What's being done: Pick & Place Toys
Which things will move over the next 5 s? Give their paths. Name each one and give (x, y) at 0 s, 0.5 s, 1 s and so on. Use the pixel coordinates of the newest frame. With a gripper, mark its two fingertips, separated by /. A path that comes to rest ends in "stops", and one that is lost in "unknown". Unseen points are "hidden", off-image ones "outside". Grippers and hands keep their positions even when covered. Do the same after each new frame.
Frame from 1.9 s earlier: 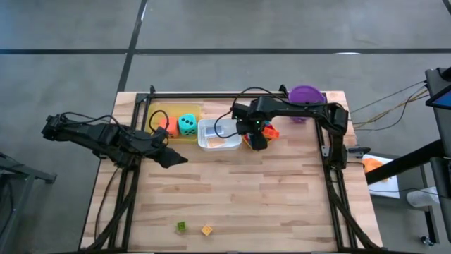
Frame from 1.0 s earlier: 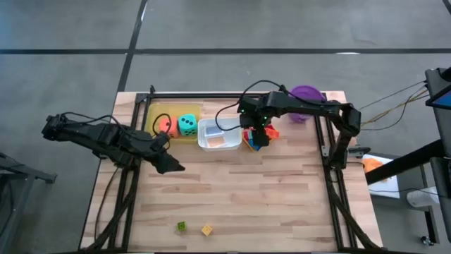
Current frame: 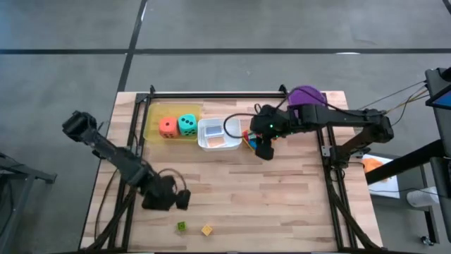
green toy block: (181, 226) hidden hidden hidden hidden hidden hidden hidden hidden (217, 152) (218, 150)
robot's left gripper: (169, 210)/(186, 209) (166, 223)/(184, 221) (172, 224)/(190, 222) (174, 225)/(189, 223) (174, 225)/(187, 223) (178, 229)/(190, 227) (179, 225)/(184, 224) (202, 203)/(206, 202) (211, 167)/(214, 167) (221, 155)/(221, 156) (223, 150)/(223, 151)
robot's right gripper: (250, 140)/(252, 132) (250, 144)/(251, 135) (250, 143)/(252, 134) (251, 143)/(253, 134) (251, 143)/(253, 134) (252, 143)/(253, 134) (252, 143)/(254, 134) (251, 158)/(249, 149) (241, 163)/(238, 152) (231, 169)/(225, 148) (226, 162)/(222, 143)

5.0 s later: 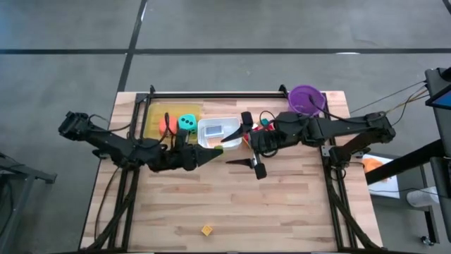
green toy block: (218, 150) (219, 148) (220, 147) (220, 147) (223, 143) (237, 131) (247, 127) (253, 132) stops
robot's left gripper: (223, 150)/(223, 151) (224, 149)/(224, 150) (225, 149)/(224, 150) (225, 149)/(224, 149) (225, 148)/(223, 149) (215, 150)/(217, 150) (186, 159)/(197, 160) (178, 160)/(190, 165) stops
robot's right gripper: (226, 162)/(222, 143) (222, 160)/(218, 143) (220, 158)/(217, 142) (217, 154)/(215, 144) (219, 152)/(218, 143) (235, 136)/(235, 129) (244, 132)/(245, 127) (254, 137)/(254, 132) stops

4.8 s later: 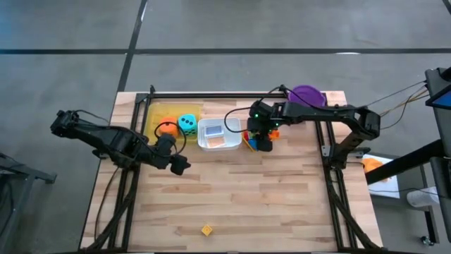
robot's right gripper: (253, 138)/(253, 133) (253, 138)/(253, 133) (254, 138)/(252, 133) (253, 139)/(251, 133) (254, 139)/(252, 133) (255, 140)/(253, 132) (254, 137)/(251, 129) (255, 136)/(253, 128) (244, 143)/(243, 135) (238, 141)/(238, 140) (240, 142)/(240, 142)

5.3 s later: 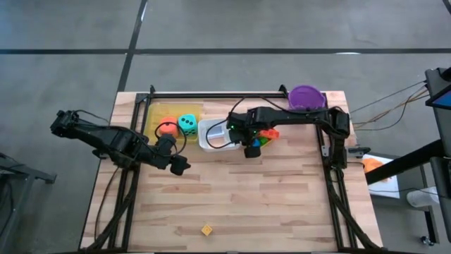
robot's left gripper: (178, 161)/(190, 166) (178, 161)/(190, 166) (178, 162)/(190, 166) (178, 162)/(190, 167) (178, 162)/(190, 167) (178, 165)/(189, 171) (193, 186)/(201, 196) (198, 212)/(211, 217) (198, 220)/(210, 231) (200, 226)/(209, 235) (203, 227)/(211, 234)
robot's right gripper: (243, 141)/(243, 141) (245, 141)/(245, 141) (246, 141)/(246, 140) (248, 141)/(248, 141) (247, 140)/(247, 140) (248, 139)/(248, 139) (253, 153)/(253, 151) (258, 175)/(257, 163) (257, 167)/(257, 154) (259, 173)/(259, 160) (260, 173)/(260, 161)

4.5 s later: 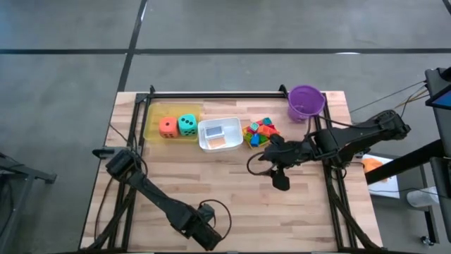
yellow toy block: hidden hidden hidden hidden (235, 173) (240, 161) (247, 145) (250, 143) (253, 140) (256, 122) hidden
robot's left gripper: (200, 226)/(209, 235) (203, 227)/(211, 234) (201, 229)/(209, 236) (205, 232)/(209, 235) (223, 200)/(227, 203) (247, 152)/(247, 154) (250, 149)/(249, 152) (250, 148)/(249, 150) (241, 138)/(242, 142) (202, 122)/(211, 126) (178, 116)/(190, 121)
robot's right gripper: (259, 173)/(259, 160) (260, 173)/(260, 161) (261, 173)/(260, 160) (261, 173)/(261, 160) (259, 180)/(256, 164) (252, 162)/(252, 144) (244, 155)/(245, 137) (243, 151)/(243, 142) (248, 146)/(248, 136) (251, 129)/(252, 121) (251, 122)/(252, 117)

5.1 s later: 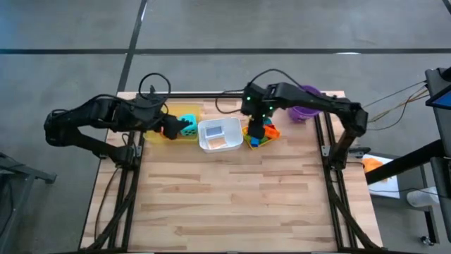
robot's right gripper: (250, 126)/(251, 121) (258, 135)/(258, 130) (257, 134)/(256, 129) (257, 138)/(255, 133) (258, 138)/(255, 133) (258, 138)/(255, 133) (258, 138)/(255, 134) (258, 137)/(255, 133) (259, 137)/(254, 130) stops

